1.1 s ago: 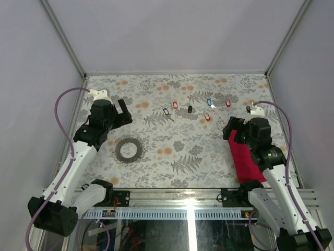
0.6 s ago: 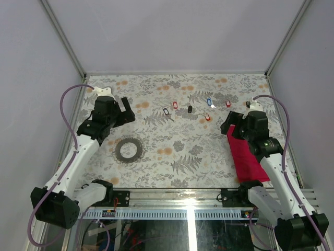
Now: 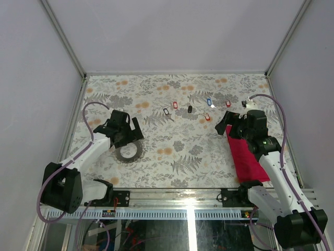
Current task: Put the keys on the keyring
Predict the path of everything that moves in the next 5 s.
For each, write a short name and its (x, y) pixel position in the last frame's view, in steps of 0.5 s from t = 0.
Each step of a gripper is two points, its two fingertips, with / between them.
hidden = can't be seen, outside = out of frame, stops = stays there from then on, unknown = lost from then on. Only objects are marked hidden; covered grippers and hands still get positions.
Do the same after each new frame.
large grey metal keyring disc: (128, 150) (129, 150) (129, 150) (146, 151) (163, 153) stops
robot's left gripper: (128, 143)/(144, 137) (136, 151)/(152, 145) (138, 151)/(155, 146) (163, 152)/(180, 152) (171, 142)/(188, 145) (144, 132)/(162, 131) (131, 131)/(148, 130) (124, 131)/(141, 129) stops
robot's right gripper: (217, 127)/(233, 130) (215, 128)/(230, 130) (214, 129)/(229, 131) (214, 130)/(229, 133) (216, 130)/(231, 134) (203, 137)/(216, 137) (175, 137)/(184, 134) (158, 134)/(164, 133) (156, 138)/(161, 137) stops

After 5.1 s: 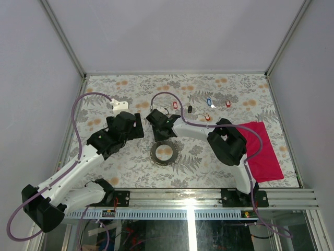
large grey metal keyring disc: (164, 153) (164, 153) (166, 149) (169, 146) (174, 145) (177, 142) (173, 142) (169, 146) (170, 140) (171, 136) (170, 133)
robot's left gripper: (123, 130)/(140, 128) (123, 130)/(140, 128) (119, 125)/(139, 122) (124, 118)/(143, 119) (135, 115)/(151, 120) (139, 114)/(153, 120) (147, 117)/(159, 125) (151, 116)/(160, 128) (157, 126)/(159, 134) (157, 128)/(158, 133) (156, 124)/(159, 131)
robot's right gripper: (158, 140)/(160, 139) (159, 139)/(159, 139) (162, 134)/(162, 134) (167, 132)/(167, 132) (174, 135)/(174, 135) (174, 136)/(174, 136) (172, 138)/(172, 138) (169, 137)/(169, 137) (167, 132)/(167, 132) (170, 116)/(170, 116) (171, 125)/(171, 125)

